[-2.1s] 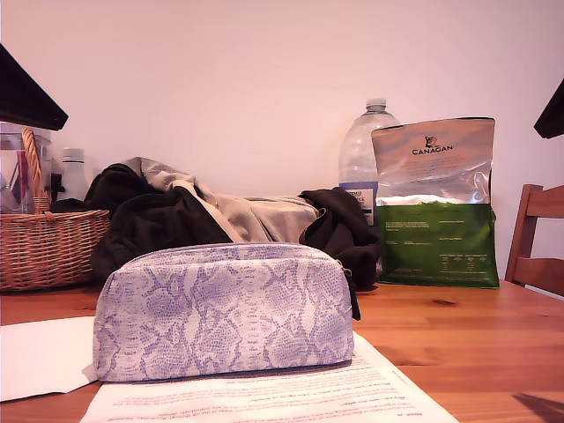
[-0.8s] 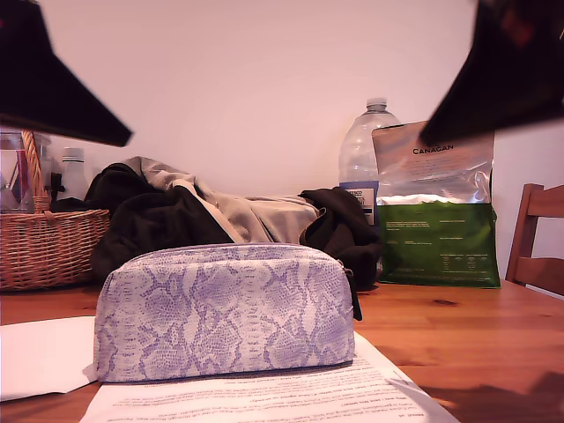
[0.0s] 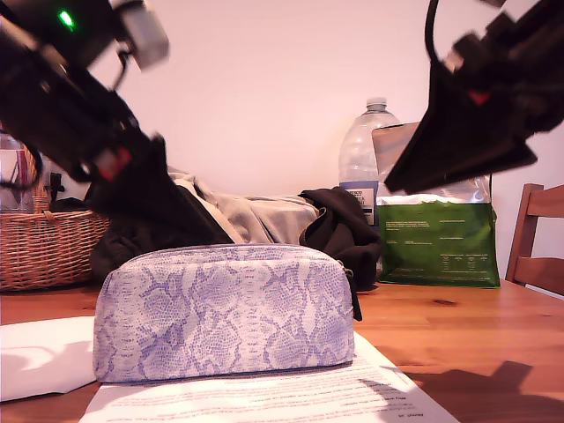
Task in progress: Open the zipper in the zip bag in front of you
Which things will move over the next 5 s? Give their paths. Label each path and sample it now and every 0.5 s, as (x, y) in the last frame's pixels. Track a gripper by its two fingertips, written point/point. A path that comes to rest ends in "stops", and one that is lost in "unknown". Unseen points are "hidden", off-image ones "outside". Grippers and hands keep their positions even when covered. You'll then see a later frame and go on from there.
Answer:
robot's left gripper: (207, 234)/(213, 240) (210, 274)/(211, 277) (212, 273)/(212, 273) (212, 273)/(212, 273) (212, 273)/(212, 273) (212, 273)/(212, 273) (210, 276)/(210, 276) (207, 276)/(208, 277) stops
robot's right gripper: (386, 187)/(401, 188) (389, 248)/(405, 244) (366, 281)/(380, 272) (358, 300)/(372, 290) (355, 322)/(369, 311) (352, 304)/(355, 302) (359, 298)/(360, 297) (356, 276)/(356, 275) (343, 250)/(343, 250) (314, 227)/(314, 226) (283, 220)/(283, 219)

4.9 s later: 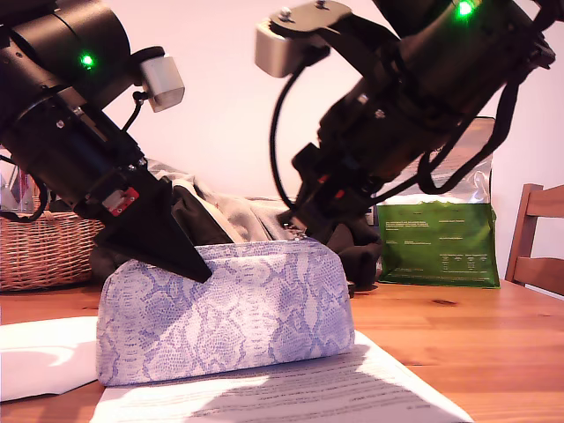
purple snakeskin zip pouch: (226, 311) (226, 309) (226, 306) (224, 303) (223, 314) (223, 315) (232, 301) (245, 285) (257, 264) (269, 260) (219, 219)
robot's left gripper: (208, 280)/(208, 281) (207, 281)/(208, 282) (207, 280)/(208, 280) (204, 281)/(205, 281) (206, 283)/(206, 283) (204, 282)/(204, 283) (215, 272)/(215, 273) (225, 234)/(225, 235) (236, 219)/(236, 221) (239, 182)/(239, 192) (207, 124)/(213, 128)
robot's right gripper: (289, 219)/(289, 219) (267, 214)/(268, 213) (245, 218)/(245, 217) (219, 219)/(219, 219) (180, 194)/(197, 184) (259, 187)/(273, 184) (309, 215)/(322, 213) (304, 231)/(316, 226) (304, 238)/(309, 233) (310, 232)/(310, 230) (260, 190)/(260, 188)

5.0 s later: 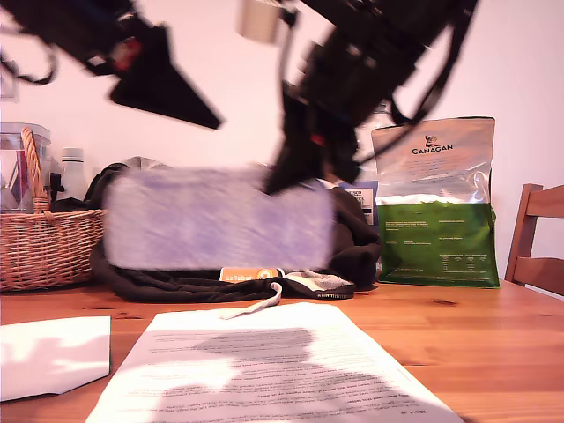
purple snakeskin zip pouch: (219, 219) (189, 180) (180, 180) (172, 180) (163, 180) (157, 176) (155, 173) (155, 172) (153, 169) (160, 174) (179, 192)
robot's left gripper: (207, 124)/(213, 128) (189, 129)/(193, 127) (201, 138)/(199, 145) (220, 123)/(216, 138) (196, 145)/(185, 163) (192, 110)/(175, 132) (197, 109)/(181, 130) (211, 124)/(201, 139) (213, 124)/(207, 133) (200, 139)/(199, 140) (196, 143)/(195, 144)
robot's right gripper: (260, 190)/(260, 188) (234, 148)/(234, 145) (230, 148)/(229, 145) (196, 125)/(195, 122) (201, 126)/(200, 124) (198, 123)/(197, 120) (194, 121)/(194, 119) (193, 120)/(193, 117) (191, 117)/(191, 115) (196, 124)/(196, 122) (210, 145)/(211, 143)

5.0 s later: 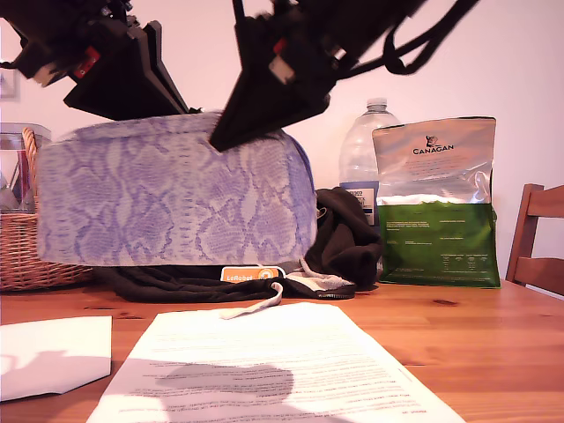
purple snakeskin zip pouch: (179, 192) (203, 207) (256, 240) (291, 249) (293, 248) (309, 244) (323, 251) (328, 249) (279, 235) (263, 287) (262, 303)
robot's left gripper: (196, 143)/(195, 144) (206, 143)/(206, 144) (236, 179)/(236, 179) (230, 178)/(231, 179) (211, 181)/(211, 182) (182, 201)/(182, 201) (173, 270)/(173, 271) (188, 263)/(193, 271) (179, 184)/(182, 184) (175, 183)/(176, 183) (176, 182)/(176, 182)
robot's right gripper: (210, 145)/(211, 143) (238, 159)/(240, 159) (284, 192)/(285, 192) (316, 204)/(317, 203) (319, 204)/(320, 203) (334, 202)/(335, 202) (344, 206)/(345, 206) (344, 205)/(345, 205) (315, 186)/(315, 185) (294, 258)/(294, 257) (299, 259)/(302, 243)

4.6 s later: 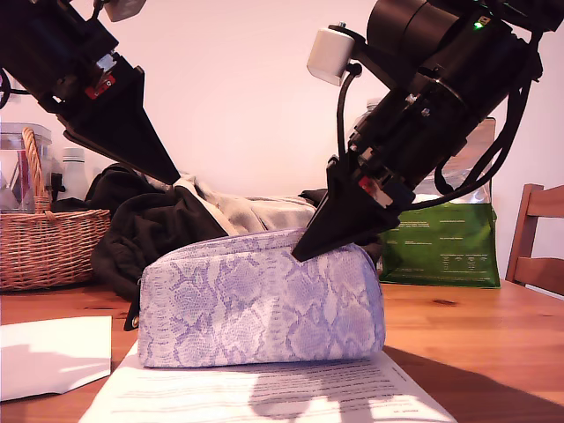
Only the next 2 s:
robot's left gripper: (176, 183)/(176, 183) (180, 181)/(180, 181) (203, 149)/(203, 149) (117, 124)/(117, 124) (13, 43)/(14, 43)
robot's right gripper: (294, 259)/(294, 257) (309, 241)/(312, 225) (335, 132)/(338, 132) (439, 116)/(439, 116) (544, 44)/(545, 44)

